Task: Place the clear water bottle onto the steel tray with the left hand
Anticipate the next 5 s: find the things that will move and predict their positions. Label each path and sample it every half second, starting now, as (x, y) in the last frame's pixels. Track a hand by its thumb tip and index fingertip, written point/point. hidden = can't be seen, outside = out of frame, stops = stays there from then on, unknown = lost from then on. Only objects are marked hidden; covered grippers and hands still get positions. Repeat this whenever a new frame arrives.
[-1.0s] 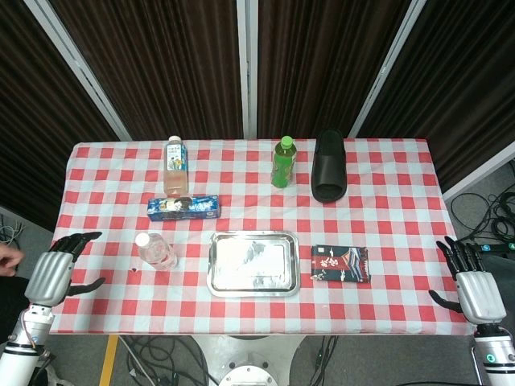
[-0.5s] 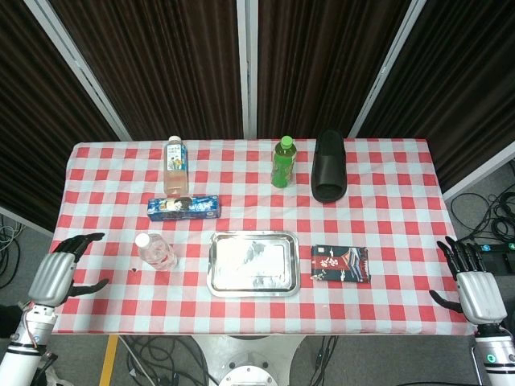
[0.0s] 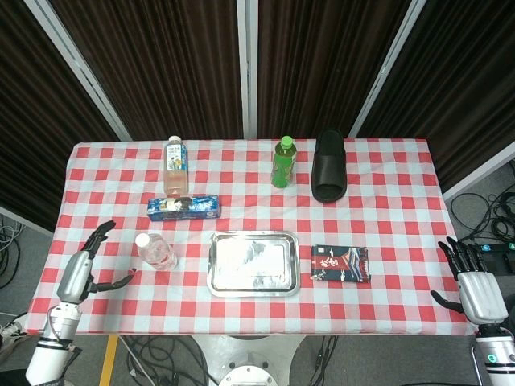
clear water bottle: (157, 252) (159, 252) (159, 254) (161, 245) (160, 222) (158, 221) (169, 218) (184, 216) (188, 220) (210, 236) (226, 253)
left robot hand: (133, 276)/(115, 223) (173, 269)/(162, 217) (169, 269)/(163, 232) (170, 249)/(163, 228) (172, 228)/(165, 203) (170, 226)/(164, 202) (181, 223)/(176, 199) (196, 221)/(192, 198) (199, 224)/(195, 202) (220, 239)/(215, 216) (236, 254)/(231, 232)

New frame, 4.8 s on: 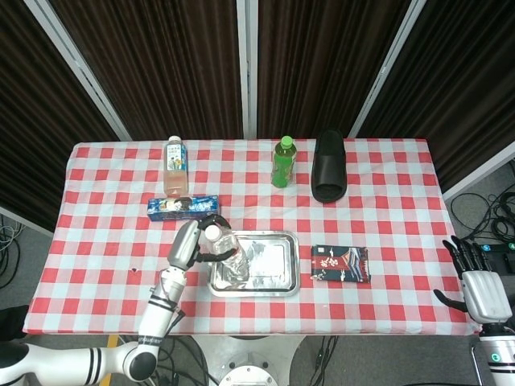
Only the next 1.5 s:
clear water bottle: (226, 249) (227, 259) (233, 256) (239, 257)
left robot hand: (236, 250)/(230, 228) (237, 261)/(232, 238) (242, 268)/(238, 228) (246, 266)/(240, 212)

